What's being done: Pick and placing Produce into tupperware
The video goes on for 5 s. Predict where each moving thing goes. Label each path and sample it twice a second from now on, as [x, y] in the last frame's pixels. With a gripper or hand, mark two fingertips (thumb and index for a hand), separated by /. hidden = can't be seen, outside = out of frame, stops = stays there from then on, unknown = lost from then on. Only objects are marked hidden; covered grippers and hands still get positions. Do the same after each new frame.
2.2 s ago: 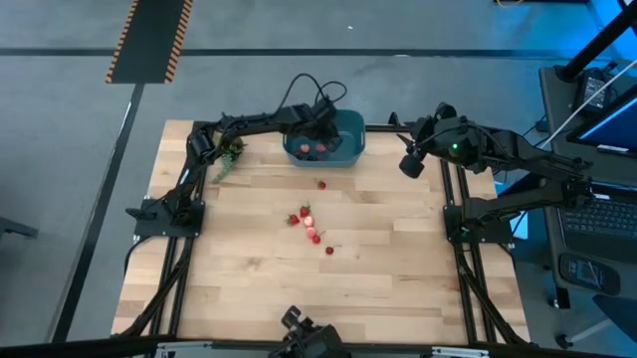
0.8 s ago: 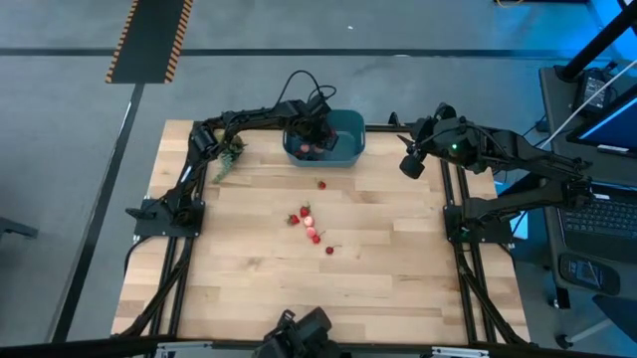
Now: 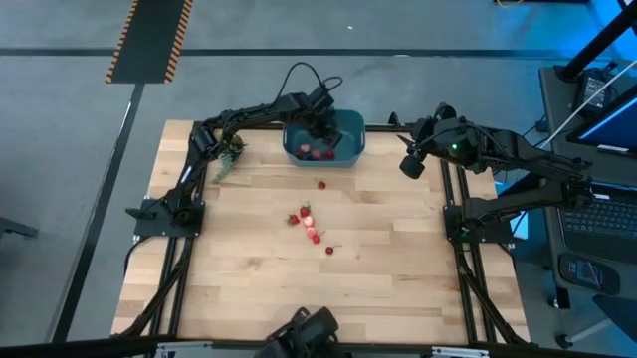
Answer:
robot's left gripper: [328, 140]/[335, 144] [340, 140]/[344, 150] [295, 152]/[296, 164] [268, 176]/[270, 187] [271, 192]/[273, 203] [274, 191]/[276, 202] stops
robot's right gripper: [398, 137]/[405, 126] [398, 137]/[405, 126] [398, 136]/[406, 127] [395, 142]/[402, 133] [382, 171]/[387, 162] [365, 202]/[368, 193] [356, 223]/[357, 213] [337, 245]/[336, 235] [329, 259]/[326, 246] [329, 258]/[327, 247] [328, 252]/[328, 248]

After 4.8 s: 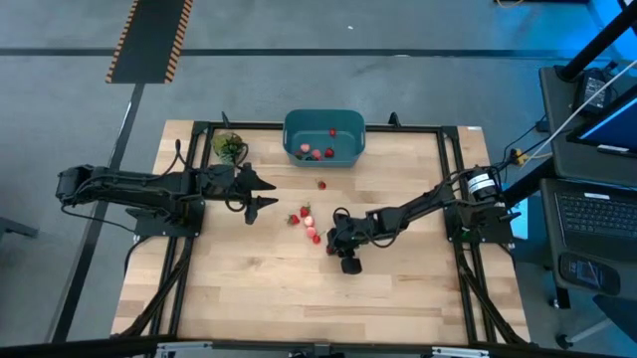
dark red cherry: [329, 251] [330, 244] [337, 184] [334, 139] [323, 115] [311, 119] [308, 124] [305, 130] [303, 133] hidden hidden
robot's left gripper: [276, 189]/[278, 200] [276, 189]/[278, 200] [275, 184]/[278, 195] [277, 173]/[280, 185] [270, 146]/[276, 157] [274, 145]/[280, 155] stops
robot's right gripper: [329, 254]/[328, 249] [329, 247]/[328, 243] [334, 187]/[335, 182] [334, 131]/[335, 127] [320, 116]/[322, 112] [308, 122]/[309, 119] [307, 131]/[308, 128] [303, 138]/[304, 135] [297, 130]/[298, 128] [296, 127]/[297, 125] [294, 137]/[295, 135]

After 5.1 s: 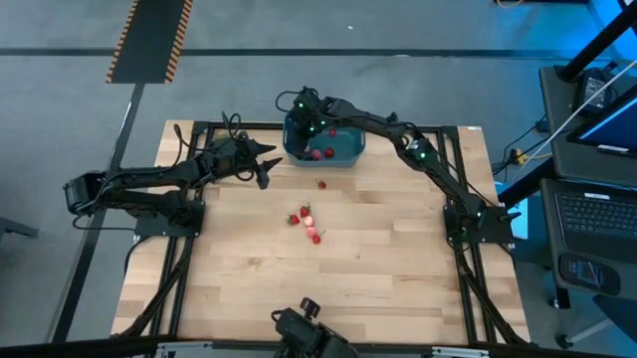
robot's right gripper: [293, 138]/[295, 136] [298, 140]/[300, 138] [296, 142]/[301, 137] [305, 130]/[309, 123] [328, 162]/[330, 153] [339, 179]/[340, 169] [340, 204]/[342, 195] [320, 197]/[323, 189] [317, 194]/[321, 187] [318, 193]/[325, 182] [318, 189]/[326, 177]

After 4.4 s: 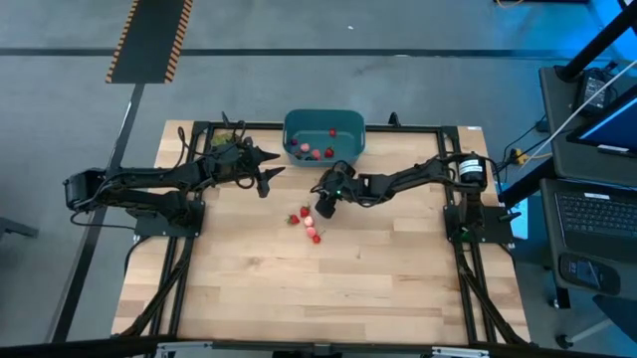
robot's left gripper: [280, 157]/[285, 168] [280, 157]/[285, 168] [280, 157]/[285, 168] [280, 157]/[285, 168] [280, 157]/[285, 168] [280, 157]/[285, 168] [286, 174]/[287, 185] stops
robot's right gripper: [317, 193]/[324, 182] [317, 189]/[326, 178] [315, 189]/[323, 178] [316, 187]/[321, 181] [314, 189]/[318, 184] [309, 164]/[313, 157] [314, 130]/[317, 123] [312, 141]/[314, 135] [307, 149]/[310, 144] [312, 143]/[316, 139] [305, 143]/[310, 140]

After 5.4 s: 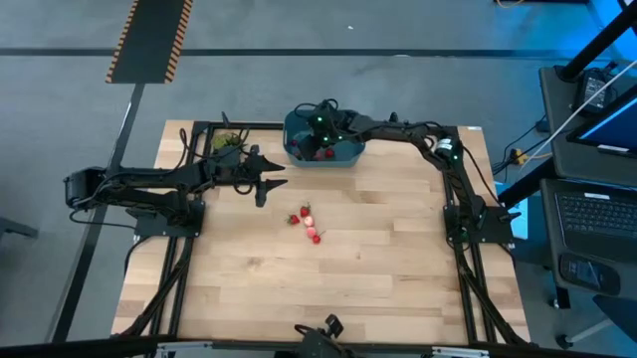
robot's left gripper: [285, 169]/[287, 181] [285, 169]/[287, 181] [285, 170]/[287, 181] [285, 170]/[287, 181] [285, 169]/[287, 181] [285, 169]/[287, 180] [285, 169]/[287, 180] [285, 169]/[287, 180] [285, 169]/[287, 180] [286, 185]/[287, 196] [284, 208]/[283, 219]
robot's right gripper: [303, 145]/[308, 142] [306, 150]/[311, 147] [309, 154]/[316, 149] [306, 144]/[314, 139] [332, 146]/[336, 138] [367, 168]/[370, 158] [375, 195]/[379, 187] [360, 201]/[363, 191] [349, 200]/[355, 187] [334, 221]/[337, 208] [325, 243]/[327, 229]

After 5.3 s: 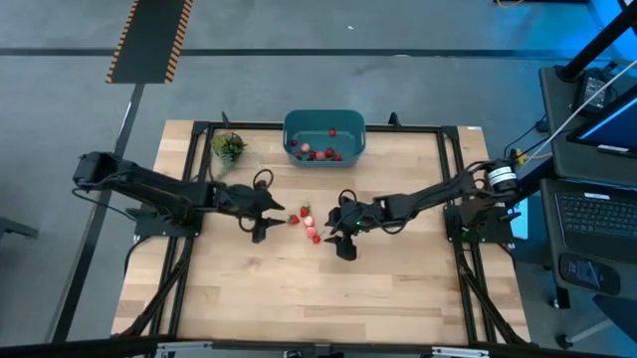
human hand: outside outside outside outside outside outside outside [39, 222]/[50, 219] [50, 133]/[61, 129] [102, 107]/[110, 102] outside
robot's left gripper: [284, 210]/[285, 222] [288, 212]/[289, 224] [289, 213]/[291, 225] [293, 214]/[295, 225] [296, 213]/[297, 224] [296, 213]/[297, 225] [296, 214]/[297, 226] [297, 216]/[297, 224] [298, 216]/[299, 221] [294, 215]/[294, 215] [293, 212]/[294, 220]
robot's right gripper: [325, 241]/[326, 227] [326, 239]/[326, 224] [328, 239]/[329, 225] [329, 239]/[330, 225] [329, 239]/[330, 225] [329, 239]/[330, 225] [329, 239]/[330, 225] [329, 239]/[330, 225] [327, 239]/[328, 224] [332, 230]/[332, 213] [338, 238]/[336, 221]

